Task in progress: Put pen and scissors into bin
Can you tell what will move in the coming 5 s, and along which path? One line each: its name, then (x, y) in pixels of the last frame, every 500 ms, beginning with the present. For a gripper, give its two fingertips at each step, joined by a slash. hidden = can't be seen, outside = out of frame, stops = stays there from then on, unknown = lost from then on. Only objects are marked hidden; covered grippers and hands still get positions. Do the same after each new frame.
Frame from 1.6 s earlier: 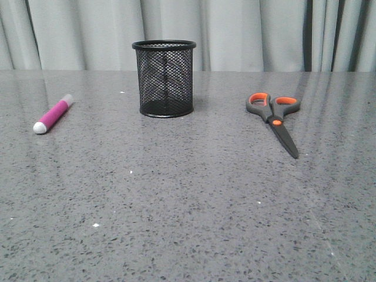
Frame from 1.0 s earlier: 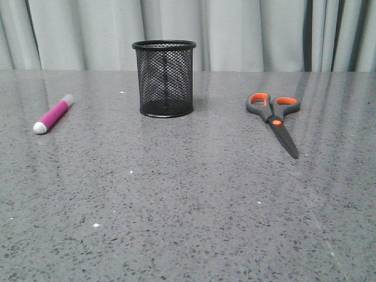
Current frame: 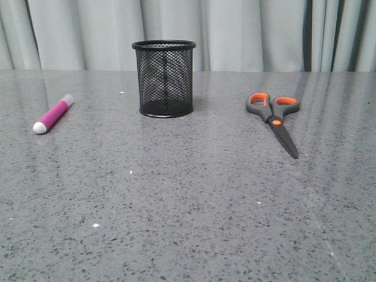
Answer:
pink pen: (53, 114) (53, 114) (53, 114) (53, 114) (53, 114) (53, 114) (53, 114) (53, 114) (53, 114) (52, 114) (42, 111)
robot's left gripper: outside outside outside outside outside outside outside (33, 94)/(58, 88) (49, 117)/(73, 114) (56, 126)/(79, 124) (63, 126)/(69, 126)

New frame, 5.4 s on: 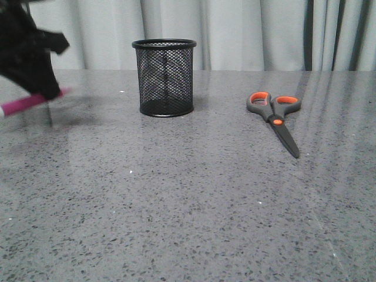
pink pen: (32, 101) hidden hidden (170, 11) (175, 30) (174, 53) (168, 70) stops
robot's left gripper: (56, 113)/(61, 113) (87, 2)/(92, 1) outside (188, 14)/(194, 14) (190, 36)/(196, 37) (188, 55)/(194, 56) (174, 19)/(195, 18) outside outside outside outside
robot's right gripper: outside outside outside outside outside outside outside outside outside (374, 2)/outside (330, 22)/(359, 40)

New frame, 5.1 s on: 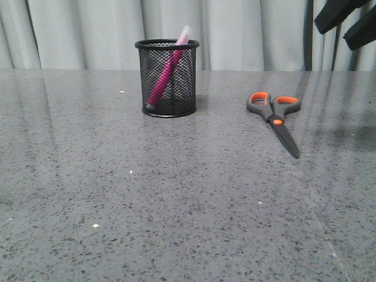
grey and orange scissors: (276, 116) (276, 116) (276, 116) (276, 116) (275, 117) (273, 116) (280, 28) (252, 1) (211, 1) (179, 3) (184, 14)
robot's right gripper: (327, 20)/(353, 36) (303, 67)/(332, 70) (268, 97)/(302, 99) (263, 121)/(296, 121) (254, 121)/(286, 119) (262, 121)/(278, 119) (268, 19)/(284, 19) outside outside outside outside

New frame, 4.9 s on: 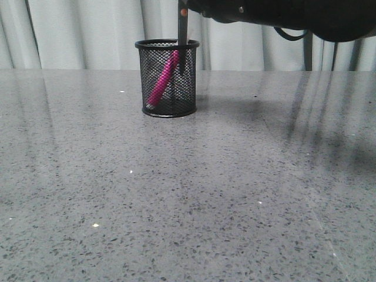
grey and orange scissors: (183, 11) (186, 30) (180, 35) (179, 37) (174, 39) (156, 45) stops
robot's right gripper: outside (182, 8)/(195, 11) (173, 14)/(186, 16) (173, 16)/(187, 18) (167, 19)/(192, 22) outside outside outside outside stops

